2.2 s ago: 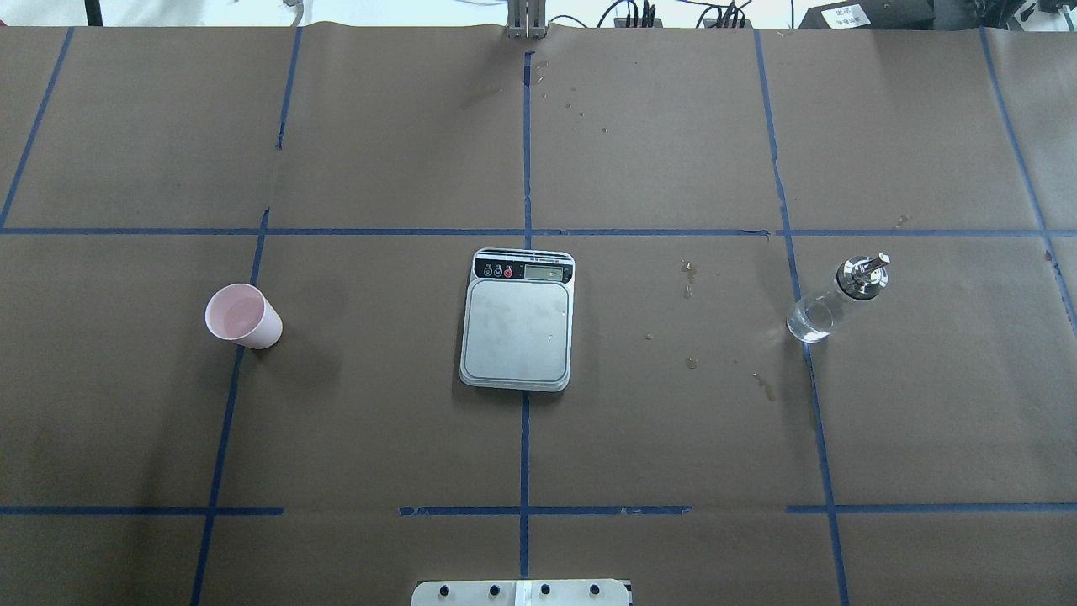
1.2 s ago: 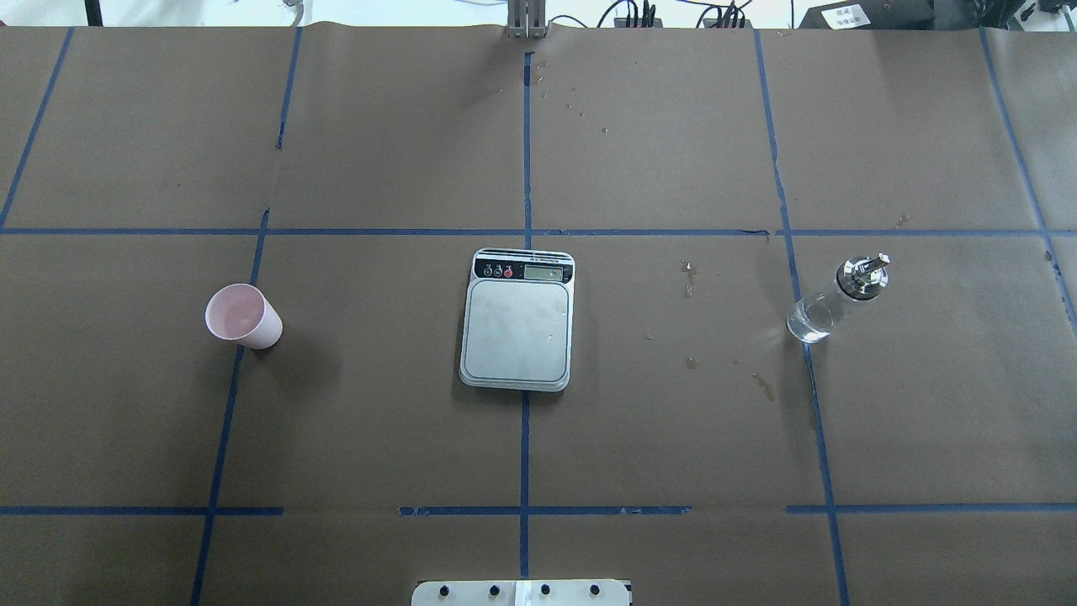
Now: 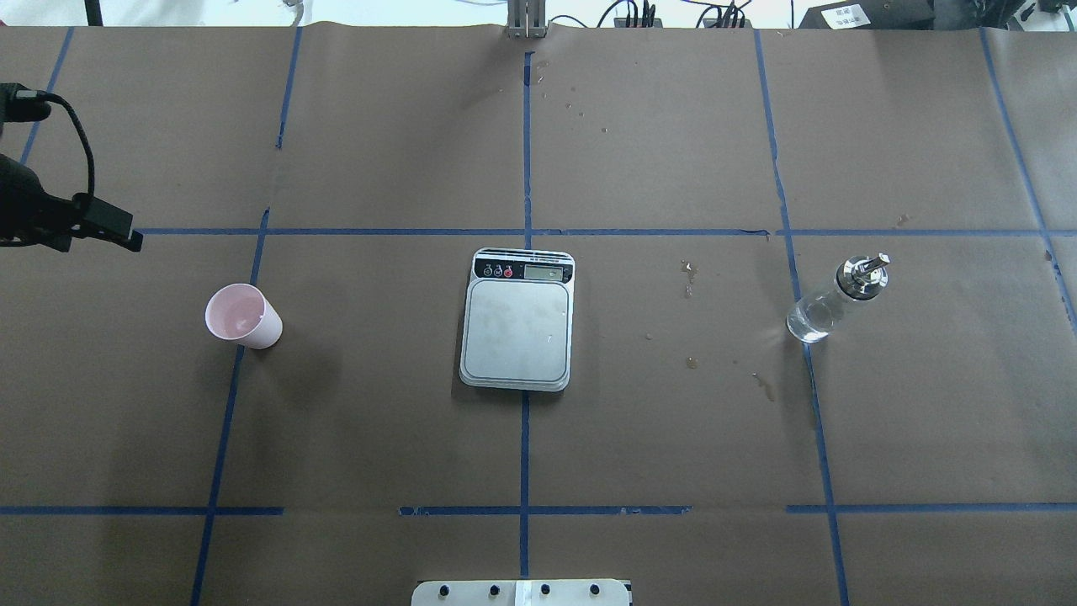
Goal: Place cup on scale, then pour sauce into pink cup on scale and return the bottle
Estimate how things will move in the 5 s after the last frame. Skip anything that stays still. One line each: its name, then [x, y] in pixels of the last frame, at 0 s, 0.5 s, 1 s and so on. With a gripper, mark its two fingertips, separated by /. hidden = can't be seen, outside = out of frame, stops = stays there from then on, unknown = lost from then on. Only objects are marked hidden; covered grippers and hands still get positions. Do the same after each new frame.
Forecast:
pink cup: [244, 316] [244, 316] [244, 316] [244, 316] [244, 316] [244, 316] [268, 292] [341, 259] [459, 254] [519, 275] [515, 287]
robot's left gripper: [70, 244]/[137, 244] [141, 283]/[208, 275] [160, 296]/[225, 290] [171, 313]/[235, 308] [180, 319]/[239, 314] [210, 319]/[227, 318] [220, 309]/[223, 308] [299, 261]/[302, 261] [448, 260]/[450, 259] [493, 287]/[495, 286] [488, 297]/[490, 296]

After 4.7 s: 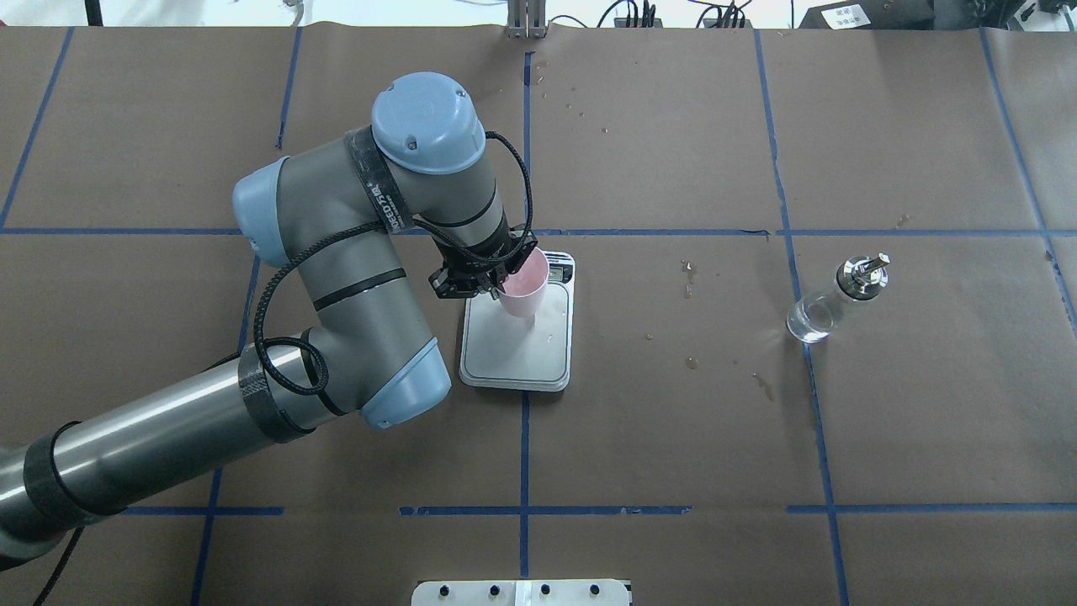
robot's left gripper: [494, 292]/[496, 291] [484, 300]/[486, 299] [464, 319]/[498, 303] [419, 310]/[488, 282] [386, 267]/[459, 240] [318, 233]/[396, 211] [227, 199]/[306, 190] [79, 175]/[156, 195] outside/[14, 195] outside outside
robot's right gripper: outside outside outside outside outside [960, 304]/[1038, 317] [880, 346]/[956, 356] [849, 338]/[922, 344] [827, 325]/[897, 326] [811, 325]/[878, 324] [802, 326]/[869, 323]

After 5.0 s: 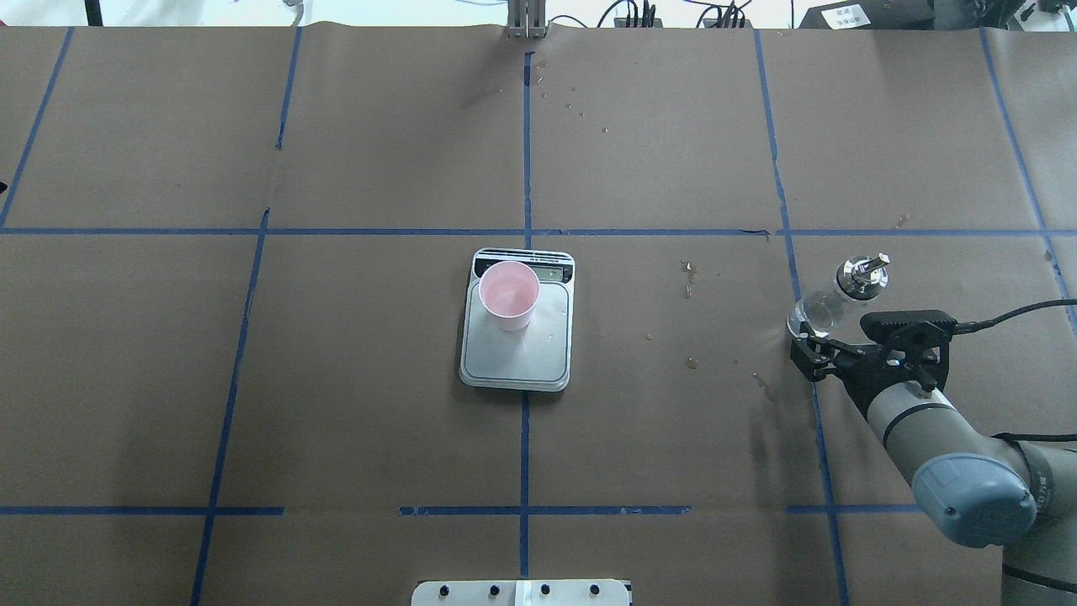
clear glass bottle with metal spout: [836, 301] [836, 301] [836, 301] [836, 301] [836, 301] [835, 294] [833, 252] [796, 215] [740, 185] [719, 198] [699, 211]
robot's right gripper: [804, 326]/[871, 323] [797, 324]/[864, 320] [800, 319]/[866, 316] [797, 311]/[862, 309] [791, 304]/[857, 302] [802, 282]/[853, 281] [802, 242]/[850, 237] [762, 217]/[812, 204] [712, 185]/[762, 162] [691, 168]/[741, 139] [681, 198]/[726, 166]

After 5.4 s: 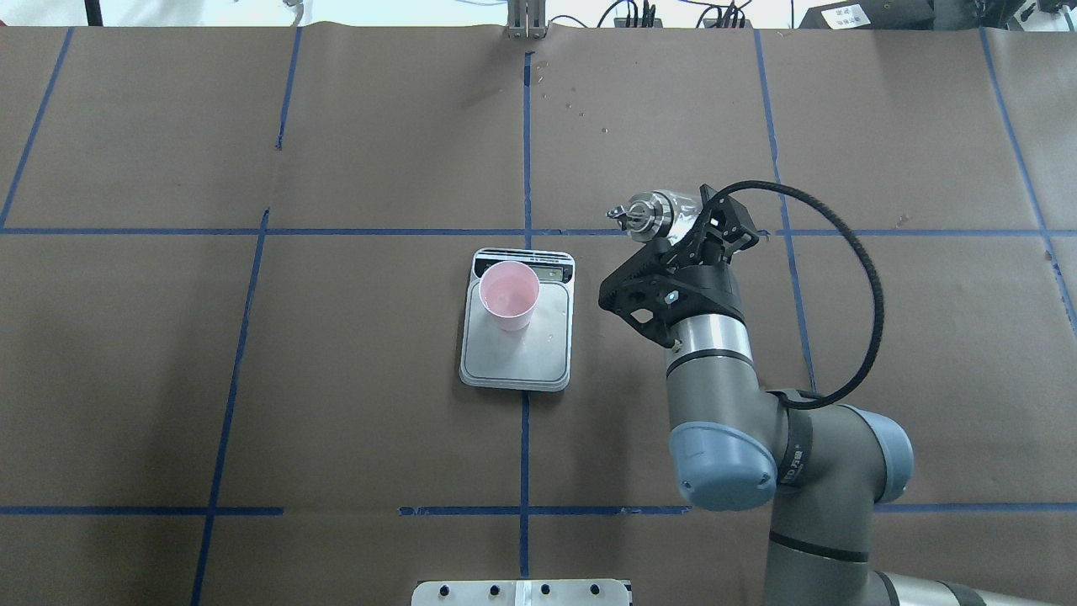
clear glass bottle with metal spout: [683, 221] [663, 236] [655, 239] [642, 236] [633, 224] [625, 212] [629, 199] [632, 189] [626, 195] [620, 210] [615, 217]
robot's right gripper: [666, 224]/[704, 191] [653, 238]/[676, 205] [647, 239]/[657, 206] [639, 234]/[642, 204] [641, 225]/[638, 195] [629, 212]/[618, 182] [636, 200]/[615, 172] [642, 188]/[609, 162] [633, 195]/[613, 167] [623, 212]/[620, 182] [618, 221]/[625, 191]

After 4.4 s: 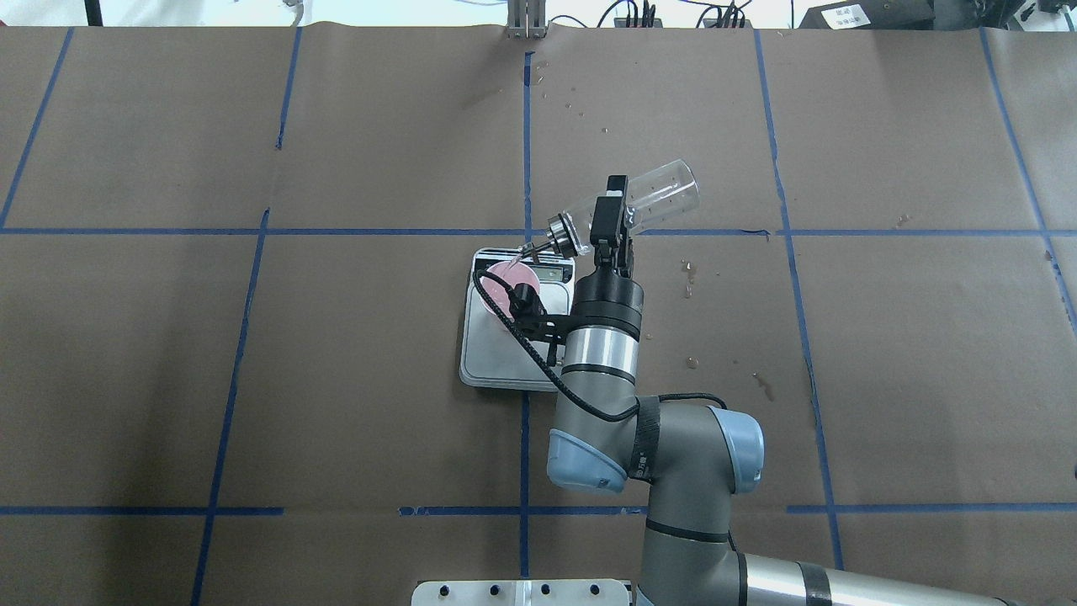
clear glass bottle with metal spout: [621, 209] [616, 216] [611, 222] [621, 216] [688, 195] [753, 174] [776, 201] [800, 228] [815, 250] [813, 260] [811, 270]
robot's right gripper: [625, 209]/[619, 179] [619, 219]/[624, 189] [600, 224]/[619, 194] [601, 219]/[643, 192] [649, 195]/[702, 183] [745, 161]/[798, 159] [780, 181]/[829, 189] [801, 210]/[849, 220] [787, 239]/[835, 248] [787, 249]/[834, 257] [787, 260]/[834, 268]

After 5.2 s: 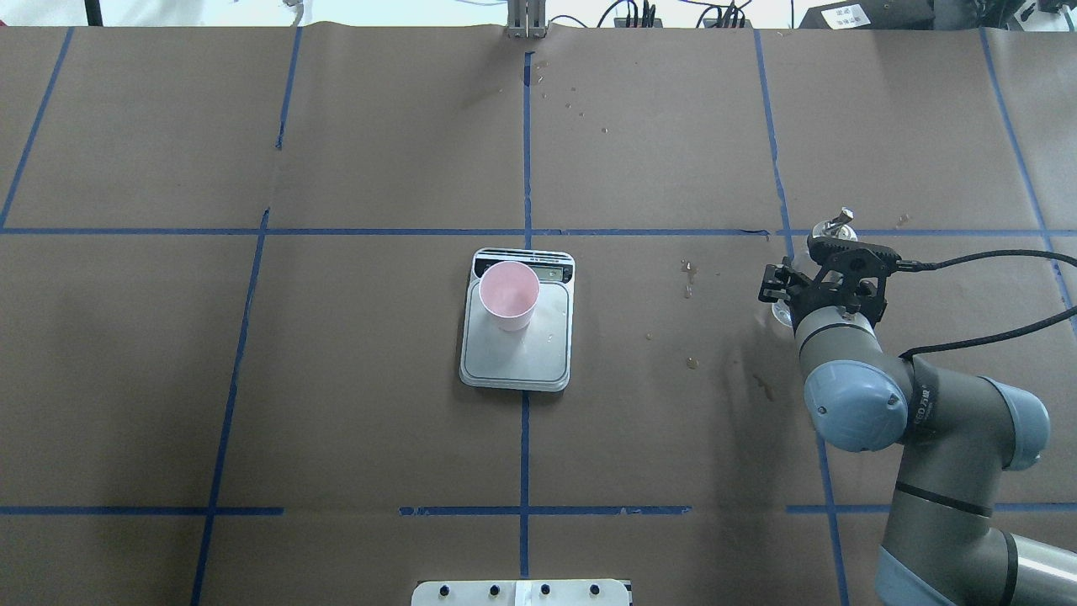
clear glass bottle with metal spout: [809, 274] [812, 277] [813, 278] [817, 284] [821, 287] stops
robot's right gripper: [788, 263]/[834, 271] [791, 266]/[838, 273] [791, 265]/[838, 272] [784, 264]/[848, 275] [785, 268]/[852, 278] [791, 281]/[859, 292] [791, 297]/[859, 308] [798, 322]/[870, 334] [807, 380]/[887, 395] [838, 364]/[928, 375] [924, 276]/[1024, 274]

